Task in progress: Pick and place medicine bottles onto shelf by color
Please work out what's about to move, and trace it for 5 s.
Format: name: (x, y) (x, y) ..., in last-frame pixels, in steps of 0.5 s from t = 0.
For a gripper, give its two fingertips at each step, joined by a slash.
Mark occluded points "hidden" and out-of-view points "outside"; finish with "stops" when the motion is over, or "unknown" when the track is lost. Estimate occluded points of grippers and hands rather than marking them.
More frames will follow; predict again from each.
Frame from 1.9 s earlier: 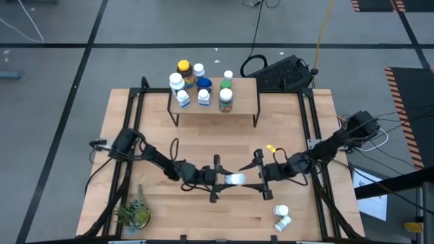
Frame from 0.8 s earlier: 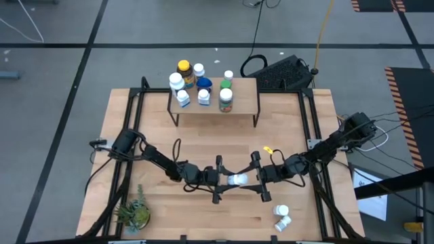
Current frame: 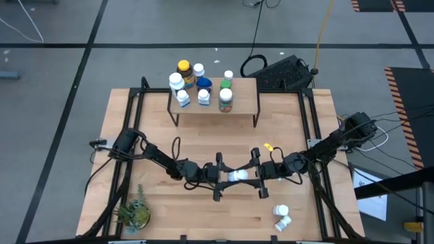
white bottle with blue label: (238, 176) (237, 167) (242, 124) (248, 81) stops
robot's left gripper: (241, 172)/(241, 181) (241, 164)/(242, 175) (228, 150)/(233, 161) (221, 144)/(228, 154) (220, 140)/(227, 150) (220, 139)/(227, 148) (224, 145)/(230, 156) (244, 169)/(246, 184) (271, 165)/(276, 179) (278, 167)/(282, 180) (281, 170)/(283, 184)
robot's right gripper: (236, 180)/(235, 171) (235, 171)/(234, 162) (241, 119)/(242, 111) (241, 81)/(242, 74) (241, 80)/(241, 73) (242, 78)/(243, 68) (247, 101)/(246, 88) (263, 169)/(256, 156) (277, 191)/(269, 180) (282, 196)/(273, 184) (273, 183)/(268, 171)

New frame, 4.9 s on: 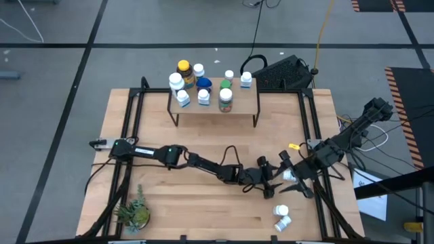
white bottle with blue label: (291, 175) (295, 179) hidden hidden hidden hidden hidden (272, 188) (268, 186) (264, 182) (263, 182)
robot's left gripper: (281, 168)/(284, 183) (264, 167)/(268, 181) (257, 163)/(261, 177) (253, 164)/(258, 177) (252, 167)/(257, 180) (251, 172)/(256, 187) (257, 180)/(263, 194) (238, 168)/(244, 178) (234, 171)/(239, 181) (255, 178)/(256, 191) (264, 182)/(264, 193)
robot's right gripper: (279, 192)/(272, 180) (276, 174)/(275, 163) (291, 181)/(286, 171) (295, 173)/(291, 163) (294, 178)/(295, 168) (294, 182)/(294, 175) (279, 177)/(277, 172) (271, 182)/(269, 183) (265, 179)/(264, 183) (260, 174)/(259, 178) (260, 175)/(258, 178)

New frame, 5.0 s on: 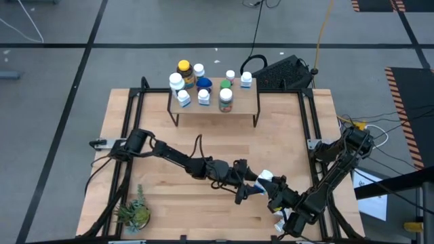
white bottle with blue label: (263, 182) (262, 182) (261, 182) (259, 181) (258, 181) (258, 180) (262, 175) (271, 129) (255, 102) (246, 93) (245, 92)
robot's left gripper: (264, 182)/(264, 192) (264, 184)/(264, 192) (264, 182)/(264, 191) (259, 175)/(261, 184) (259, 175)/(261, 184) (259, 175)/(261, 184) (256, 171)/(260, 186) (241, 167)/(248, 179) (240, 165)/(246, 177) (239, 167)/(244, 180) (238, 162)/(243, 175)
robot's right gripper: (260, 175)/(258, 178) (259, 182)/(258, 180) (273, 178)/(274, 161) (266, 192)/(263, 175) (256, 191)/(253, 175) (254, 185)/(253, 176) (258, 181)/(256, 173) (266, 132)/(268, 124) (250, 101)/(252, 94) (240, 92)/(241, 85) (240, 91)/(241, 83)

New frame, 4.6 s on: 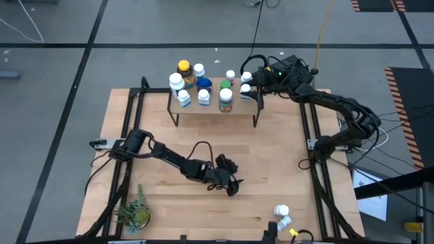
white bottle with blue label: (281, 211) (281, 211) (281, 211) (281, 211) (281, 211) (281, 210) (282, 210) (282, 209) (281, 209) (280, 207) (273, 173)
small white bottle: (283, 223) (283, 223) (283, 223) (283, 223) (283, 223) (284, 225) (286, 228) (288, 233) (292, 239) stops
robot's left gripper: (238, 166)/(243, 179) (237, 162)/(242, 174) (237, 157)/(242, 170) (247, 158)/(250, 172) (249, 173)/(250, 188) (247, 172)/(250, 186) (245, 177)/(248, 191) (243, 177)/(246, 191) (243, 173)/(247, 187) stops
robot's right gripper: (240, 92)/(241, 85) (240, 90)/(241, 82) (245, 88)/(246, 77) (253, 138)/(250, 128) (267, 190)/(263, 180) (286, 217)/(282, 206) (284, 215)/(279, 203) (285, 217)/(279, 204) (281, 214)/(278, 206) (281, 214)/(278, 206) (272, 189)/(269, 180)

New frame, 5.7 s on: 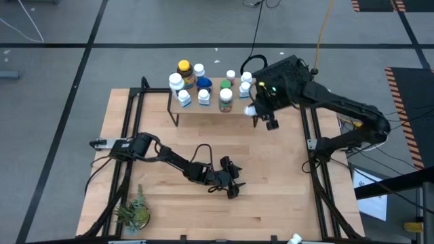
white bottle with blue label: (253, 110) (248, 103) stops
small white bottle: (294, 241) (294, 241) (294, 241) (294, 241) (294, 241) (294, 241) (294, 241) (294, 241) (292, 240) (291, 239) (286, 226)
robot's left gripper: (242, 169)/(246, 182) (242, 167)/(245, 181) (241, 167)/(245, 180) (241, 167)/(245, 180) (241, 167)/(245, 181) (242, 170)/(245, 183) (267, 193)/(268, 209) (275, 204)/(277, 222) (268, 215)/(273, 232) (266, 221)/(270, 239) (264, 221)/(269, 239)
robot's right gripper: (251, 116)/(249, 108) (245, 106)/(243, 98) (244, 106)/(242, 96) (244, 105)/(242, 94) (252, 111)/(250, 100) (256, 153)/(253, 143) (271, 185)/(267, 174) (302, 240)/(294, 229) outside outside/(288, 241) (289, 243)/(285, 237)

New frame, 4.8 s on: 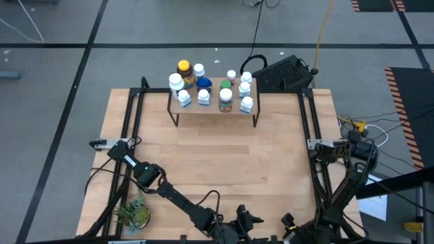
small white bottle: (290, 238) (279, 208) (274, 188) (275, 175) (277, 170) (272, 168) (270, 166) (268, 164) (242, 162) (238, 178) (254, 197)
robot's left gripper: (265, 222)/(269, 239) (266, 213)/(271, 229) (261, 174)/(272, 189) (266, 163)/(276, 178) (266, 156)/(276, 171) (270, 157)/(277, 168) (270, 161)/(275, 167) (266, 160)/(270, 168) (243, 159)/(247, 165) (235, 173)/(236, 177) (254, 199)/(252, 207)
robot's right gripper: outside/(284, 238) (276, 219)/(273, 212) (263, 186)/(263, 181) (265, 178)/(265, 174) (270, 171)/(270, 164) (266, 168)/(267, 162) (265, 167)/(266, 159) (270, 165)/(273, 155) (274, 171)/(275, 160) (271, 200)/(269, 191) (277, 216)/(274, 206)

